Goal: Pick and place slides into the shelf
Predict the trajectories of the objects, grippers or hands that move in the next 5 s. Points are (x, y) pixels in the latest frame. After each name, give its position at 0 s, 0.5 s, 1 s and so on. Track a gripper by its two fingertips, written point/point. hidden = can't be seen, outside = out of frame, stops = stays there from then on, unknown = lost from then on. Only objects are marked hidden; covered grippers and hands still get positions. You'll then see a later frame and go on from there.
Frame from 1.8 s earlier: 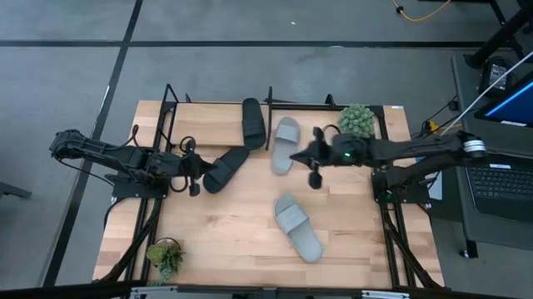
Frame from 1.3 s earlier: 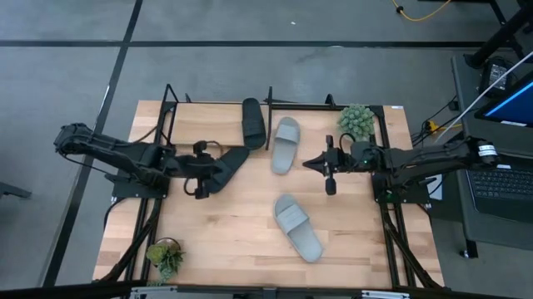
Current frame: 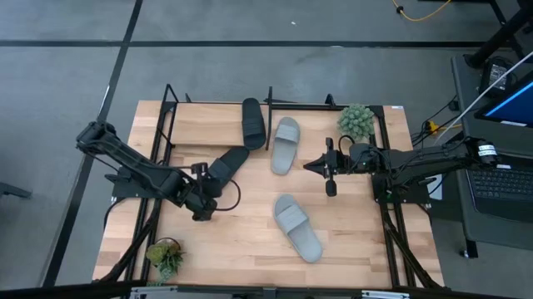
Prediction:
black slide sandal: (226, 169) (226, 169) (226, 169) (226, 169) (226, 169) (225, 169) (225, 171) (223, 178) (218, 176) (215, 157) (213, 139)
robot's left gripper: (215, 188)/(215, 192) (211, 185)/(211, 195) (208, 187)/(206, 196) (211, 185)/(209, 194) (209, 188)/(208, 193) (209, 190)/(209, 191) (211, 194)/(211, 194) (210, 204)/(210, 204) (211, 208)/(211, 208) (205, 189)/(205, 190) (210, 169)/(210, 169)

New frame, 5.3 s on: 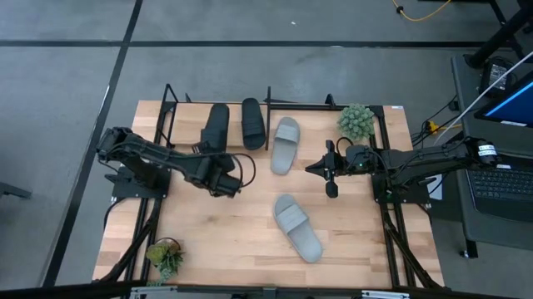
black slide sandal: (216, 131) (222, 128) (226, 122) (226, 119) (228, 120) (231, 121) stops
robot's left gripper: (213, 161)/(213, 162) (221, 154)/(221, 154) (226, 146)/(226, 146) (228, 141)/(228, 142) (229, 143)/(229, 144) (232, 146)/(232, 147) (235, 149)/(235, 150) (235, 147)/(236, 149) (233, 143)/(235, 149) stops

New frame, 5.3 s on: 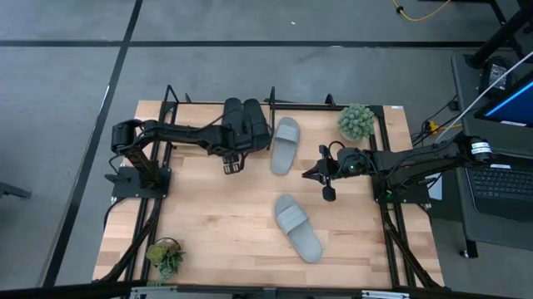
robot's left gripper: (231, 145)/(233, 154) (232, 141)/(233, 150) (227, 133)/(228, 134) (217, 126)/(217, 126) (212, 121)/(212, 121) (216, 119)/(216, 119) (217, 118)/(217, 118) (219, 117)/(219, 117) (224, 115)/(224, 115) (227, 117)/(227, 117) (230, 114)/(230, 114)

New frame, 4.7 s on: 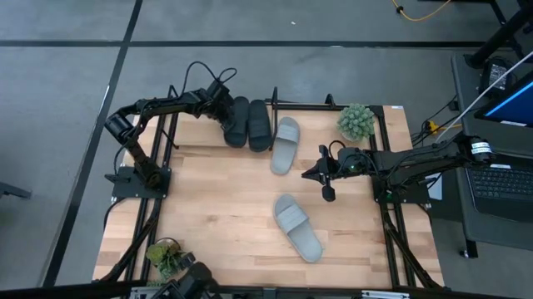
robot's left gripper: (228, 115)/(228, 115) (228, 113)/(228, 113) (224, 107)/(224, 107) (222, 105)/(222, 105) (226, 145)/(226, 145) (225, 170)/(225, 170) (220, 189)/(220, 189) (220, 192)/(220, 192) (220, 195)/(220, 195) (221, 192)/(221, 192) (223, 184)/(223, 189)
robot's right gripper: (302, 177)/(302, 175) (302, 177)/(302, 175) (302, 177)/(302, 175) (301, 176)/(301, 174) (301, 176)/(301, 174) (301, 175)/(301, 174) (301, 184)/(301, 184) (300, 193)/(300, 193) (287, 186)/(287, 183) (281, 185)/(283, 174) (284, 184)/(286, 173)

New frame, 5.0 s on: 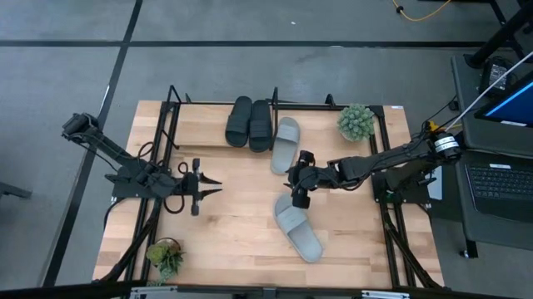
light gray slide sandal: (285, 145) (285, 145) (285, 145) (285, 145) (285, 145) (285, 145) (285, 145) (285, 145) (292, 146) (300, 134) (295, 126)
robot's right gripper: (284, 184)/(286, 173) (284, 178)/(286, 168) (287, 177)/(288, 168) (286, 167)/(288, 157) (292, 145)/(294, 136) (293, 145)/(295, 138) (294, 142)/(296, 135) (296, 139)/(296, 139) (299, 138)/(299, 138) (309, 126)/(309, 126) (308, 116)/(308, 116)

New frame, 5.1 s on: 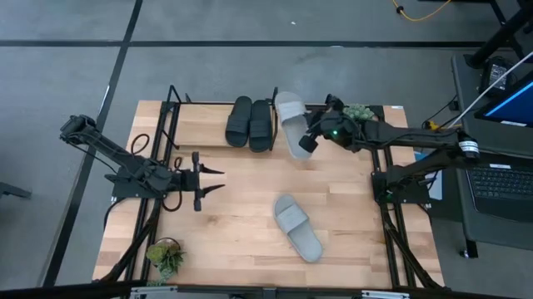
light gray slide sandal: (294, 125) (272, 123) (261, 122) (256, 122) (254, 122) (252, 123) (253, 122) (253, 121) (252, 121) (238, 114) (229, 123)
robot's left gripper: (225, 174)/(225, 184) (232, 167)/(233, 177) (237, 165)/(239, 174) (245, 160)/(246, 169) (250, 158)/(251, 167) (253, 151)/(254, 161) (256, 146)/(257, 155) (256, 149)/(256, 153) (254, 148)/(254, 151) (244, 141)/(245, 143) (236, 151)/(237, 153)
robot's right gripper: (304, 115)/(304, 115) (282, 112)/(282, 112) (269, 111)/(269, 111) (265, 111)/(265, 111) (263, 111)/(263, 111) (262, 111)/(262, 111) (262, 111)/(262, 111) (262, 111)/(262, 111) (262, 111)/(262, 111) (259, 121)/(262, 115) (269, 124)/(271, 119)

